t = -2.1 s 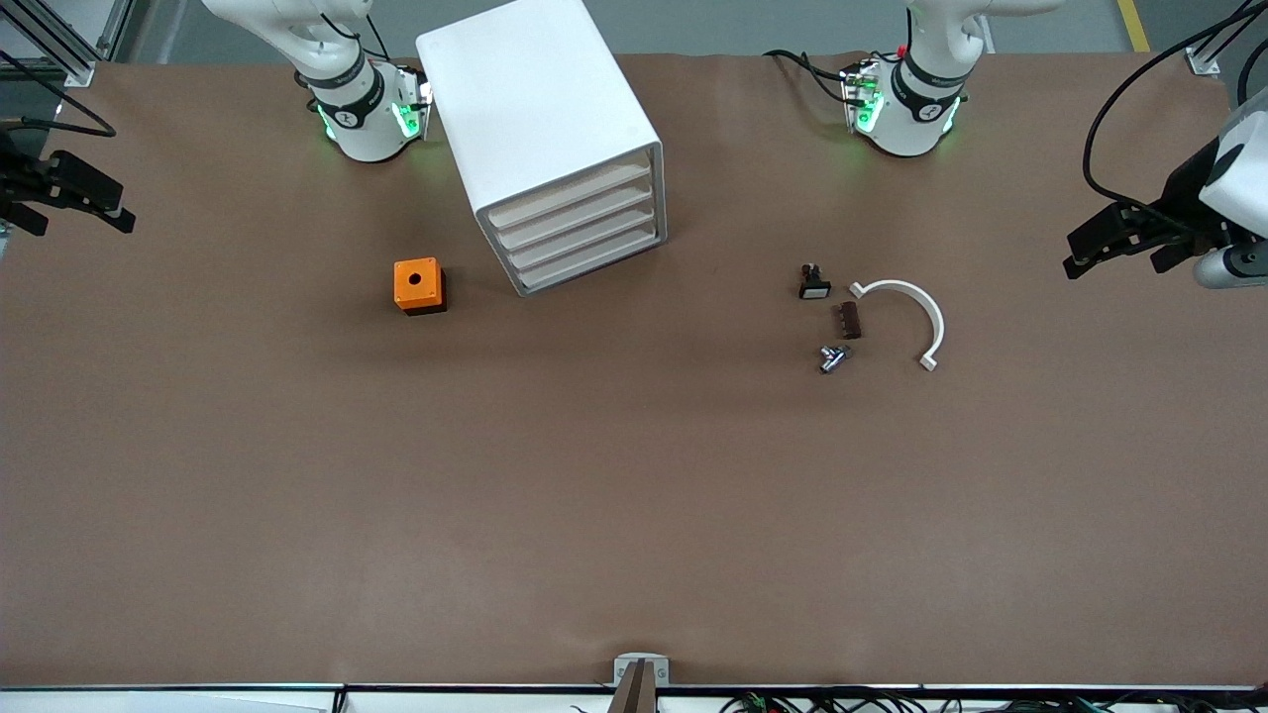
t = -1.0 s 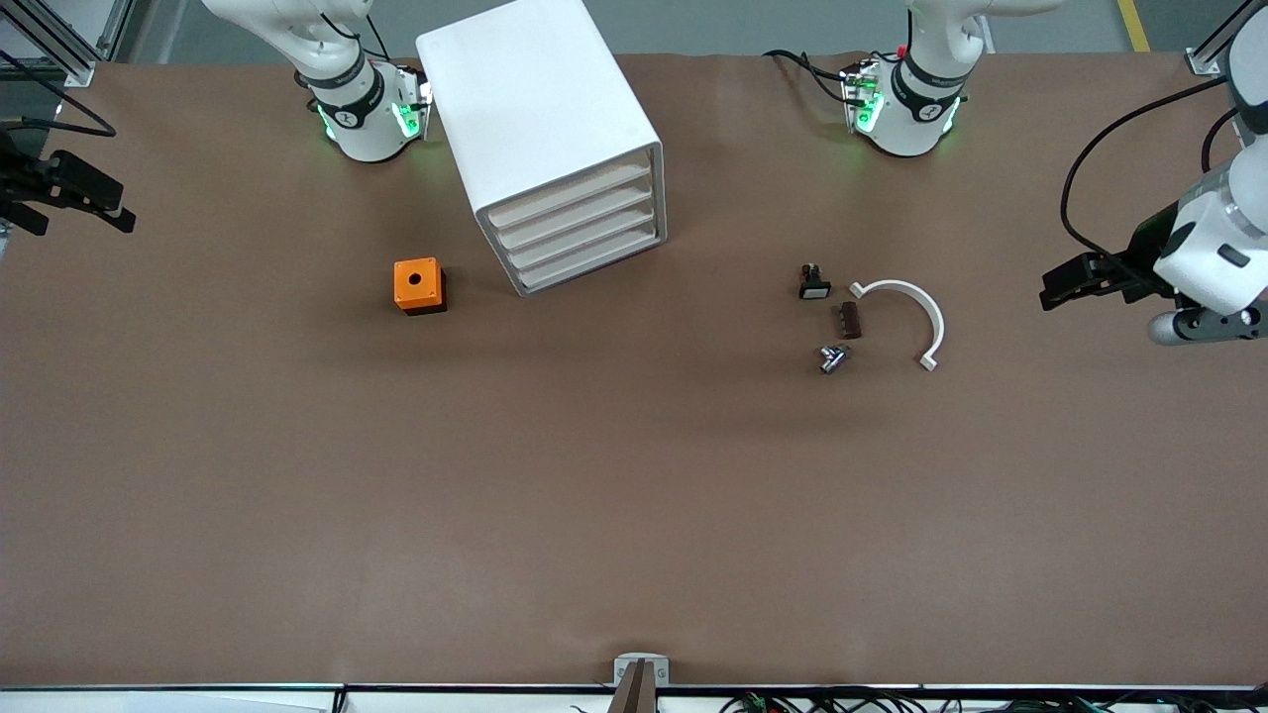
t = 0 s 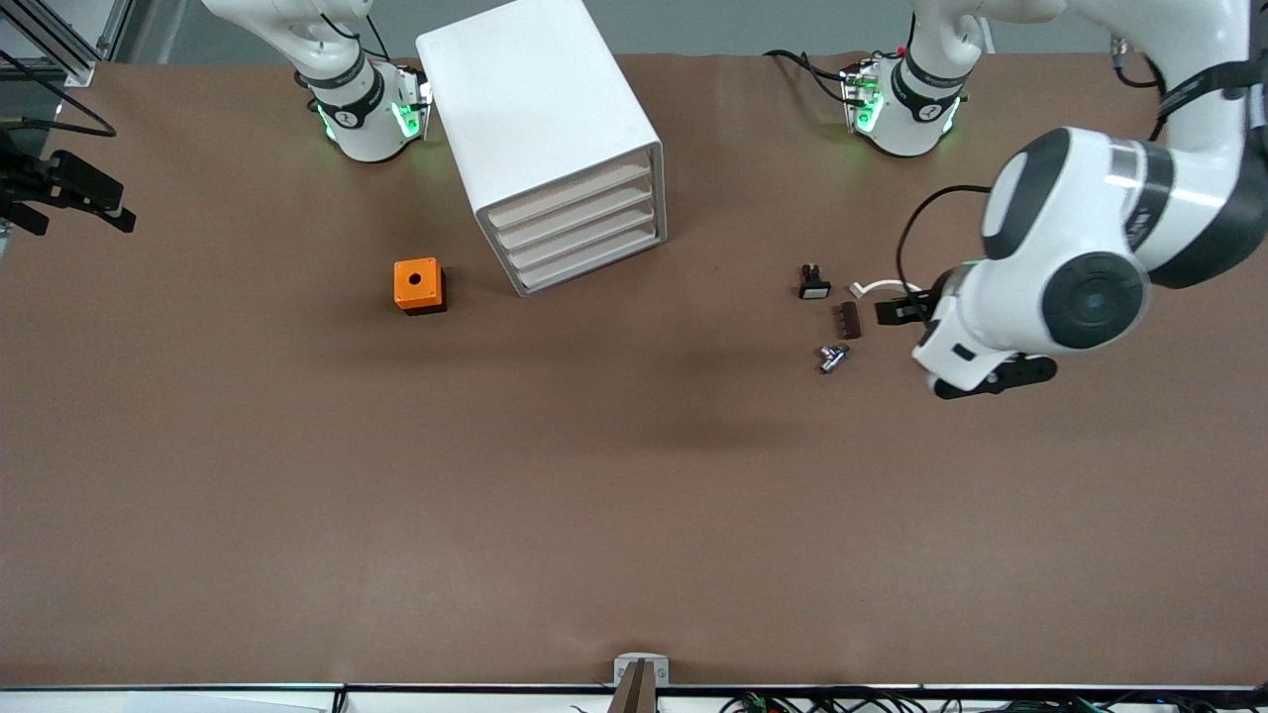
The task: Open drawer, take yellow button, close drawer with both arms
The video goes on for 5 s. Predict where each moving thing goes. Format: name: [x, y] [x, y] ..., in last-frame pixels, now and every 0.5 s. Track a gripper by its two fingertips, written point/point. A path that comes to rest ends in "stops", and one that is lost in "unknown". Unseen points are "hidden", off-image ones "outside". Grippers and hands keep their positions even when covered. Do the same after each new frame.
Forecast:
white top drawer: [535, 111] [535, 111] [535, 111] [535, 111] [535, 111] [535, 111] [535, 111] [535, 111] [535, 111] [538, 116] [556, 156]
robot's left gripper: [894, 308]/[963, 294] [780, 289]/[834, 253] [708, 274]/[746, 224] [667, 254]/[687, 202] [652, 239]/[661, 195] [634, 212]/[640, 179] [622, 197]/[628, 169] [614, 179]/[618, 156] [613, 170]/[614, 160] [614, 169]/[614, 164] [633, 204]/[634, 198]
robot's right gripper: [49, 228]/[130, 225] [45, 228]/[127, 226] [43, 228]/[125, 226] [35, 227]/[118, 226] [38, 232]/[120, 231] [58, 254]/[138, 252] [60, 260]/[140, 259] [100, 322]/[172, 321] [121, 317]/[191, 324] [174, 302]/[240, 325] [240, 285]/[299, 315]

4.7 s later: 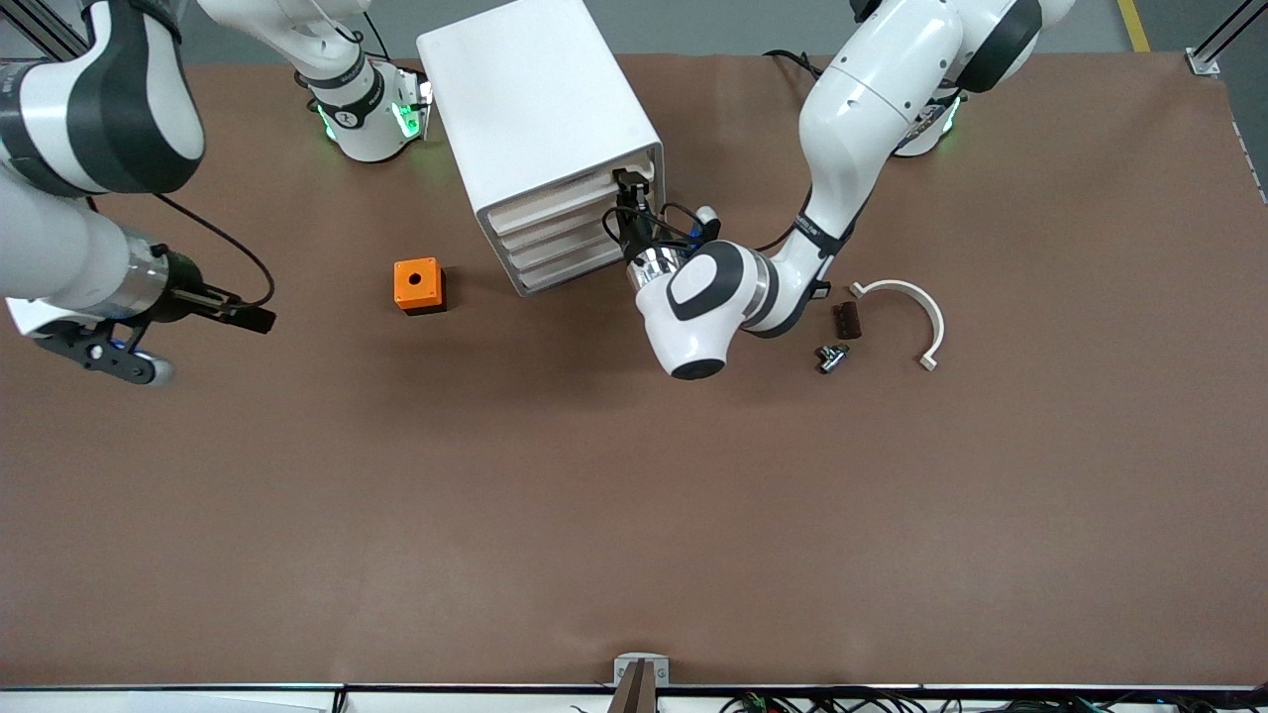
white top drawer: [539, 119] [565, 174] [574, 193] [583, 210] stops
yellow push button with dark body: hidden [592, 206] [602, 225] [609, 242] [606, 244] [606, 244] [606, 244] [606, 244] [603, 244] [513, 291] [399, 347]
robot's left gripper: [617, 176]/[617, 170] [639, 215]/[640, 207] [653, 236]/[654, 227] [670, 255]/[671, 246] [673, 277]/[682, 246] [682, 309]/[714, 257] [722, 333]/[769, 289] [712, 366]/[764, 330] [697, 372]/[751, 341] [697, 370]/[752, 341] [663, 343]/[720, 320]
robot's right gripper: [207, 295]/[270, 320] [266, 280]/[325, 312] [386, 253]/[440, 292] [486, 240]/[532, 281] [549, 224]/[589, 268] [584, 218]/[619, 263] [593, 213]/[625, 258] [599, 219]/[625, 255] [606, 229]/[620, 248] [561, 264]/[577, 284] [402, 322]/[425, 339]

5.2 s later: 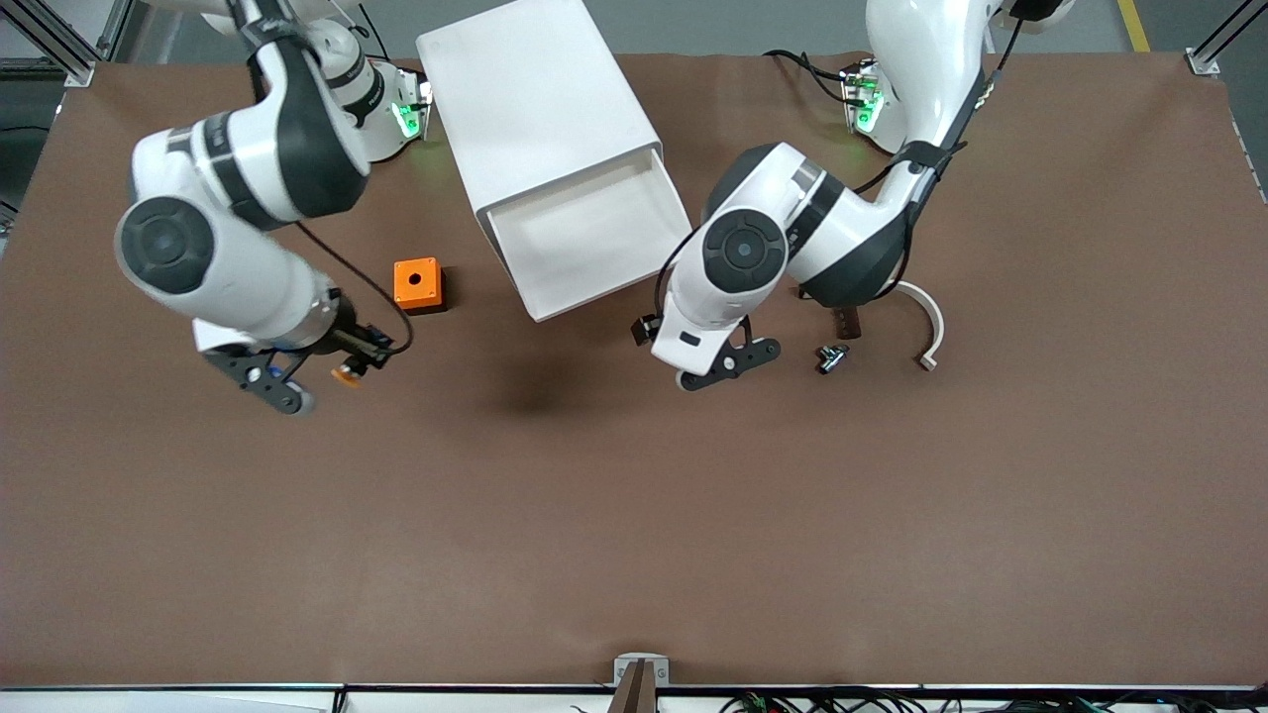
white top drawer: [583, 210] [583, 210] [583, 210] [576, 198] [562, 171] [554, 152] [547, 136] [544, 131] [537, 115] stops
yellow push button with dark body: [357, 364] [270, 406] [187, 439] [196, 451] [214, 454] [222, 455] stops
robot's left gripper: [653, 334]/[710, 312] [626, 317]/[683, 297] [609, 308]/[664, 285] [596, 294]/[650, 271] [578, 267]/[631, 245] [568, 248]/[619, 226] [557, 226]/[608, 205] [555, 223]/[605, 201] [552, 227]/[601, 201] [563, 251]/[611, 222] [617, 300]/[670, 268]
robot's right gripper: [360, 338]/[384, 353] [265, 384]/[289, 393] [180, 421]/[204, 424] [199, 436]/[221, 439] [197, 438]/[229, 441] [179, 438]/[230, 442] [163, 410]/[218, 412] [147, 359]/[209, 363] [126, 330]/[191, 333] [111, 335]/[186, 335] [56, 283]/[137, 285]

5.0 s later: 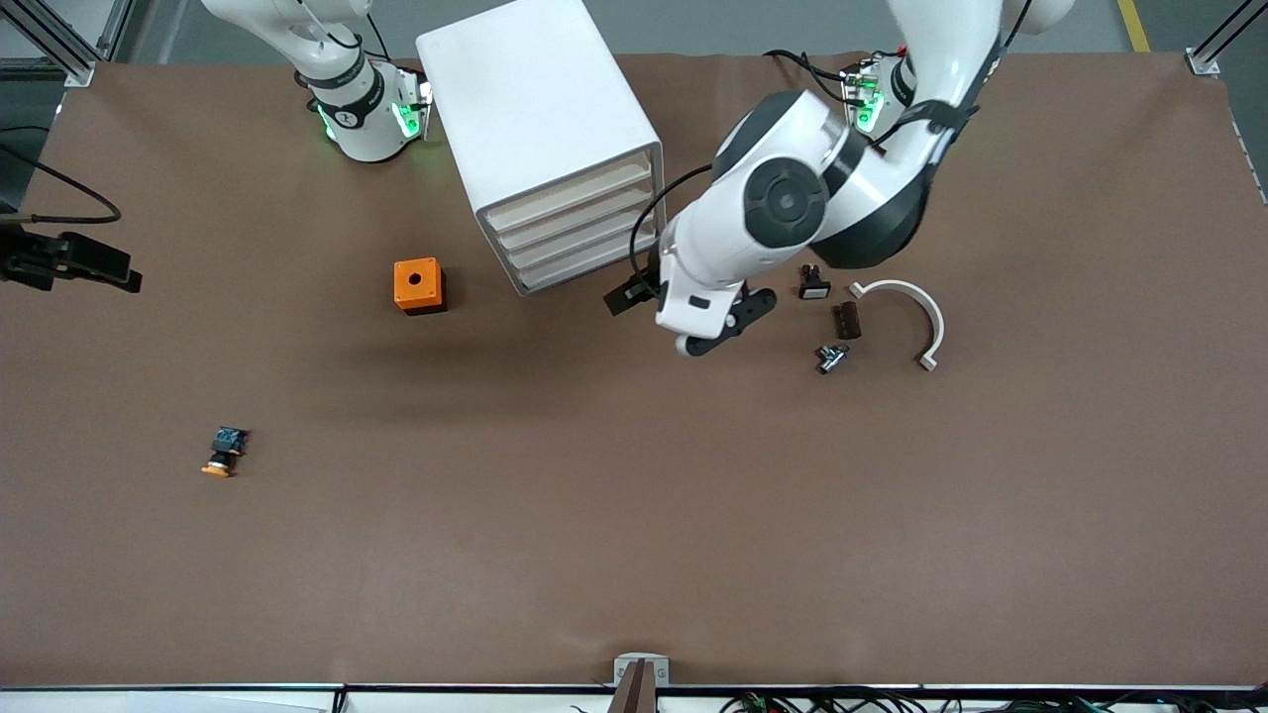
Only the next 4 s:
robot's left gripper: [619, 299]/[673, 268] [762, 272]/[828, 251] [887, 266]/[956, 252] [990, 237]/[1063, 234] [1061, 273]/[1137, 274] [1067, 299]/[1148, 299] [1083, 299]/[1167, 300] stops
robot's right gripper: [54, 282]/[135, 284] [46, 272]/[128, 274] [46, 244]/[127, 246] [43, 240]/[124, 242] [39, 235]/[121, 237] stops

